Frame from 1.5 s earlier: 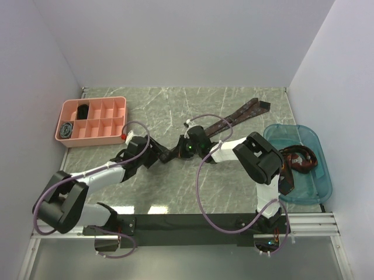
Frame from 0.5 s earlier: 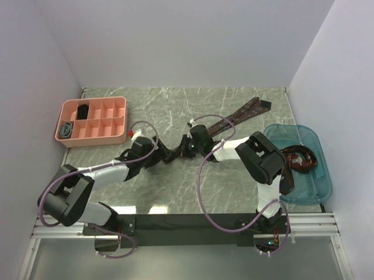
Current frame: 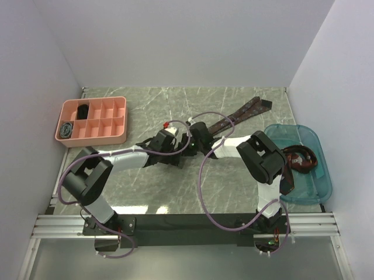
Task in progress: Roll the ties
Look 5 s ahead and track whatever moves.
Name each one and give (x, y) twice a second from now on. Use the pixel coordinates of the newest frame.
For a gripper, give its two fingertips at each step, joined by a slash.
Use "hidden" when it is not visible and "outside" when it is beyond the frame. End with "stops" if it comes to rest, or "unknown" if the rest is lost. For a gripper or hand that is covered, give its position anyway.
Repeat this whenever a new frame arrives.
robot's left gripper: (163, 157)/(179, 161) (165, 154)/(179, 161) (172, 155)/(181, 160) (180, 157)/(183, 159) (182, 158)/(185, 160) (183, 159)/(186, 161) (183, 160)/(186, 162) (182, 162)/(185, 164) stops
robot's right gripper: (176, 155)/(176, 155) (179, 154)/(179, 154) (180, 154)/(180, 154) (183, 154)/(185, 154) (194, 151)/(196, 151) (193, 149)/(195, 149) (199, 151)/(200, 152) (200, 150)/(201, 151) (201, 148)/(202, 149) (196, 139)/(198, 139) (188, 151)/(191, 152)

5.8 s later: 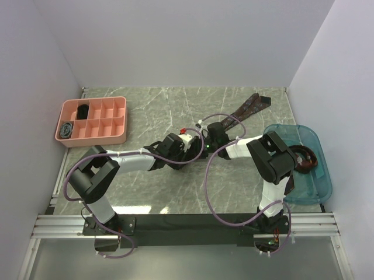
dark brown patterned tie: (230, 121) (230, 121) (230, 121) (230, 121) (230, 121) (230, 121) (230, 121) (228, 125) (226, 126) (225, 127) (223, 128)
robot's left gripper: (180, 163)/(183, 165) (180, 163)/(183, 165) (172, 160)/(185, 165) (168, 167)/(181, 160) (174, 164)/(182, 157) (178, 161)/(184, 155) (180, 160)/(181, 159) (176, 158)/(178, 157) (171, 160)/(173, 159) (170, 158)/(172, 158) (165, 162)/(166, 161)
robot's right gripper: (184, 159)/(186, 159) (185, 159)/(185, 159) (187, 157)/(187, 157) (188, 156)/(188, 156) (188, 155)/(188, 155) (189, 155)/(189, 155) (189, 155)/(189, 155) (195, 155)/(195, 155) (194, 153)/(195, 153) (184, 155)/(185, 155) (173, 158)/(174, 158)

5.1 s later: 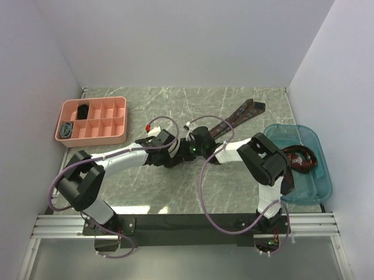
robot's left gripper: (165, 161)/(166, 161) (163, 160)/(165, 160) (165, 159)/(167, 159) (167, 158)/(168, 158) (170, 156)/(171, 156) (171, 155)/(172, 154) (171, 155)/(173, 154) (173, 153)/(175, 153) (173, 152)/(181, 150) (174, 152)/(184, 148) (174, 152)/(185, 147)
robot's right gripper: (173, 159)/(173, 159) (167, 162)/(167, 162) (168, 161)/(168, 161) (177, 155)/(177, 155) (178, 157)/(178, 157) (178, 155)/(178, 155) (182, 150)/(182, 150) (183, 151)/(183, 151) (183, 151)/(183, 151) (183, 155)/(185, 155) (182, 154)/(185, 155)

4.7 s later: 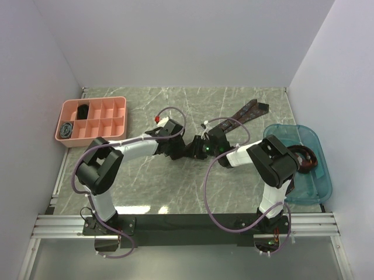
robot's left gripper: (174, 152)/(184, 148) (174, 153)/(185, 147) (173, 152)/(186, 145) (175, 151)/(185, 145) (175, 153)/(183, 148) (176, 152)/(185, 147) (176, 152)/(189, 144) stops
robot's right gripper: (183, 154)/(185, 154) (181, 154)/(185, 154) (179, 154)/(184, 154) (179, 152)/(182, 152) (190, 152)/(193, 153) (189, 149)/(193, 149) (183, 152)/(187, 153) (181, 151)/(186, 152) (181, 150)/(186, 151) stops

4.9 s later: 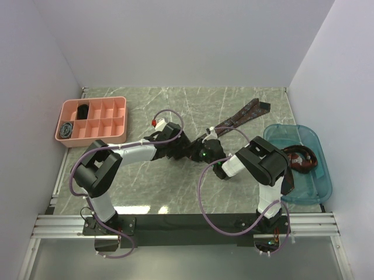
dark brown patterned tie: (228, 125) (228, 125) (228, 125) (228, 125) (228, 125) (228, 125) (223, 128) (218, 132) (215, 133) (213, 134) (212, 134)
robot's left gripper: (177, 152)/(190, 143) (174, 153)/(187, 143) (167, 163)/(178, 153) (174, 158)/(180, 152) (176, 156)/(180, 152) (177, 154)/(178, 154) (167, 156)/(167, 156) (158, 159)/(159, 159) (154, 164)/(154, 163) stops
robot's right gripper: (182, 151)/(183, 151) (184, 152)/(184, 152) (185, 152)/(185, 152) (185, 152)/(185, 152) (186, 152)/(186, 152) (186, 152)/(186, 152) (190, 154)/(192, 155) (170, 151)/(171, 151) (168, 164)/(172, 161) (162, 157)/(163, 156) (161, 161)/(161, 161)

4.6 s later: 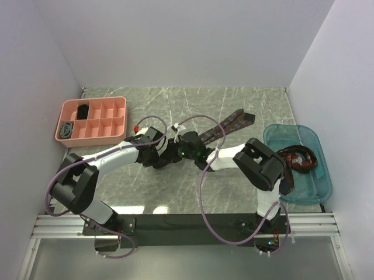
dark brown patterned tie: (212, 134) (212, 134) (212, 134) (213, 134) (216, 132) (216, 132) (217, 131) (218, 131) (218, 131) (220, 129) (221, 129)
robot's left gripper: (154, 163)/(154, 163) (154, 162)/(155, 162) (159, 159)/(160, 159) (166, 158)/(168, 158) (167, 158)/(169, 157) (167, 158)/(169, 157) (168, 156)/(170, 156) (171, 155)/(172, 155) (169, 155)/(183, 149) (170, 153)/(185, 145) (173, 153)/(187, 143)
robot's right gripper: (160, 156)/(161, 156) (160, 161)/(160, 161) (160, 160)/(160, 160) (164, 159)/(165, 159) (168, 158)/(168, 158) (176, 154)/(176, 154) (177, 152)/(177, 152) (177, 153)/(177, 153) (181, 155)/(181, 155) (177, 154)/(181, 154) (176, 151)/(181, 152)

